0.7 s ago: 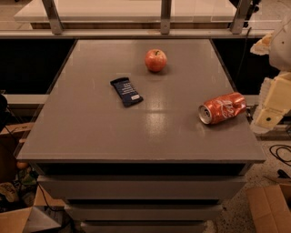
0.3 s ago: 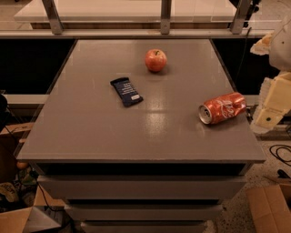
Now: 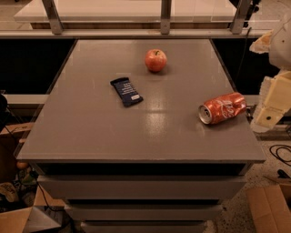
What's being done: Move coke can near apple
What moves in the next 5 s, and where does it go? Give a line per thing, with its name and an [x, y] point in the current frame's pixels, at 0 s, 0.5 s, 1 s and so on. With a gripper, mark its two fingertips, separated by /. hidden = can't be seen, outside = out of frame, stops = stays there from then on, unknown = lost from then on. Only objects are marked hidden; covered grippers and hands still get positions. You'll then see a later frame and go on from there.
red coke can: [222, 108] [222, 108] [222, 108] [222, 108] [222, 108] [220, 106] [217, 96] [212, 80] [207, 71] [203, 67] [199, 59]
robot gripper: [250, 49]/[257, 131] [232, 48]/[255, 126] [212, 57]/[248, 126] [195, 72]/[239, 130] [193, 87]/[231, 131] [198, 96]/[221, 123] [198, 91]/[217, 112] [192, 76]/[212, 97] [187, 67]/[207, 88] [184, 63]/[204, 83] [181, 56]/[201, 74]

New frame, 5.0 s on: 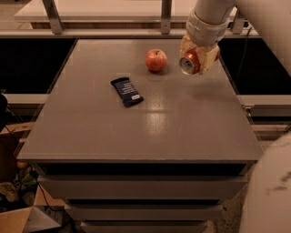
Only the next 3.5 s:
red coke can: [199, 59] [193, 56] [189, 57] [186, 59] [182, 61] stops
robot gripper: [181, 56]/[201, 74] [176, 54]/[194, 71] [172, 54]/[189, 72] [170, 55]/[185, 73] [167, 56]/[181, 75] [165, 49]/[187, 75] [164, 41]/[193, 76] [162, 36]/[196, 77]

